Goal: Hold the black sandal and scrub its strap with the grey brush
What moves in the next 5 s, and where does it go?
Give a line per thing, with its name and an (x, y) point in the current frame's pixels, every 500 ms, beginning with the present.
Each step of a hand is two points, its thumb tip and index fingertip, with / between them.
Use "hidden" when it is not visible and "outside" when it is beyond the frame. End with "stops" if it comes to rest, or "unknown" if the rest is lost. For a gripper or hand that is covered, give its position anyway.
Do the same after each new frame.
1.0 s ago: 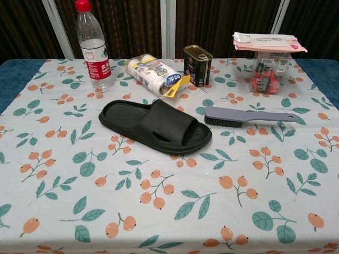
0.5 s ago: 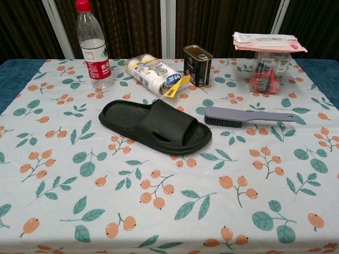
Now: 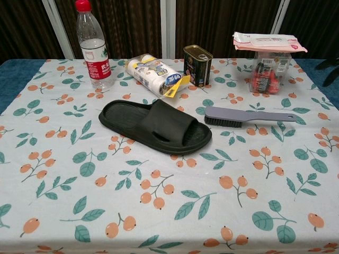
grey brush: (246, 116) (246, 116) (247, 116) (247, 116) (244, 112) (240, 89) (260, 42) (251, 43) (236, 59) (206, 89) (195, 96)
left robot hand: outside outside outside outside outside outside (14, 88)/(42, 33) (97, 119)/(131, 83) (111, 132)/(141, 101) (115, 133)/(140, 106) (114, 134)/(142, 108)
right robot hand: (324, 86)/(316, 69) (279, 128)/(260, 104) (270, 134)/(258, 116) (261, 135)/(255, 120) (252, 126)/(253, 114) (248, 104)/(252, 95) (270, 59)/(275, 49) (261, 59)/(266, 49) (247, 72)/(252, 63) (218, 98)/(222, 90) (208, 103)/(211, 95)

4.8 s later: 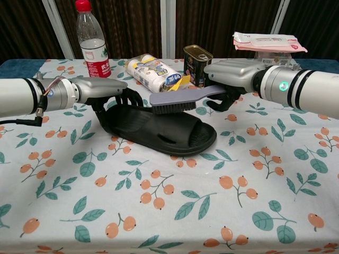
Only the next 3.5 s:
grey brush: (194, 97) (196, 94) (197, 99) (196, 110) (195, 103) (209, 117) (249, 98) (256, 121)
left robot hand: (114, 134)/(142, 108) (113, 134)/(141, 108) (112, 135)/(141, 109) (111, 135)/(140, 109) (111, 135)/(140, 109) (110, 133)/(141, 105) (105, 122)/(139, 83) (83, 100)/(110, 53)
right robot hand: (207, 103)/(210, 95) (210, 102)/(213, 95) (212, 109)/(214, 101) (211, 119)/(212, 111) (211, 113)/(212, 106) (225, 127)/(224, 118) (262, 111)/(261, 101) (272, 132)/(260, 114)

